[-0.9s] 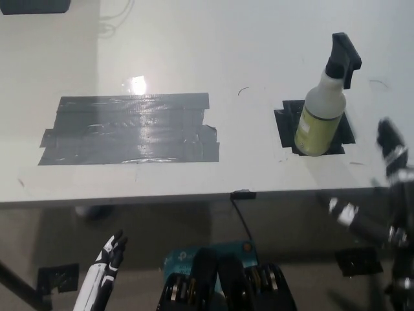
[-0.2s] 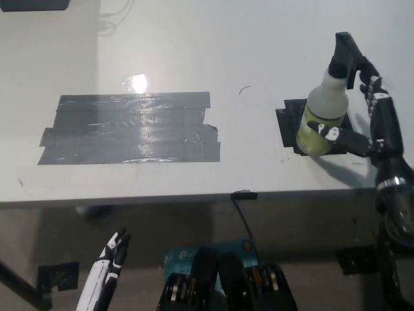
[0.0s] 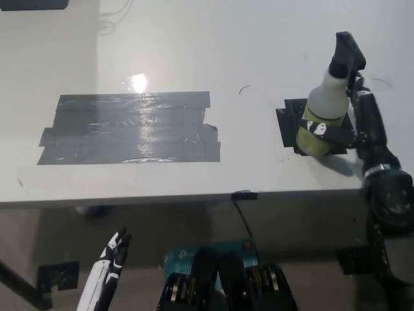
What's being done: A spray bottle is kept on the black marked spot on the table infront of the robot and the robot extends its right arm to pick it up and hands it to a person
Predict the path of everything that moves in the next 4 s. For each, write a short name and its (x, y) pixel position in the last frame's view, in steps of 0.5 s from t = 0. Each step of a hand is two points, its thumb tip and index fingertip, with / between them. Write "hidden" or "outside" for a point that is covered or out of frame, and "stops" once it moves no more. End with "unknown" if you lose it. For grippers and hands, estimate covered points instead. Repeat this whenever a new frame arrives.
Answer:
spray bottle with green label: (327, 103) (319, 98) (315, 93) (303, 79) (260, 95) (222, 111) (204, 47) hidden hidden
left robot hand: (129, 236)/(124, 228) (129, 232)/(124, 224) (128, 229)/(124, 223) (130, 226)/(126, 220) (132, 226)/(128, 219) (135, 225)/(131, 218) (137, 224)/(133, 218) (138, 222)/(135, 216) (137, 227)/(134, 220)
right robot hand: (301, 123)/(353, 67) (293, 126)/(330, 77) (290, 118)/(327, 96) (278, 92)/(319, 63) (237, 102)/(276, 77) (202, 119)/(236, 98) (200, 115)/(233, 74) (241, 118)/(285, 47) (309, 253)/(345, 172)

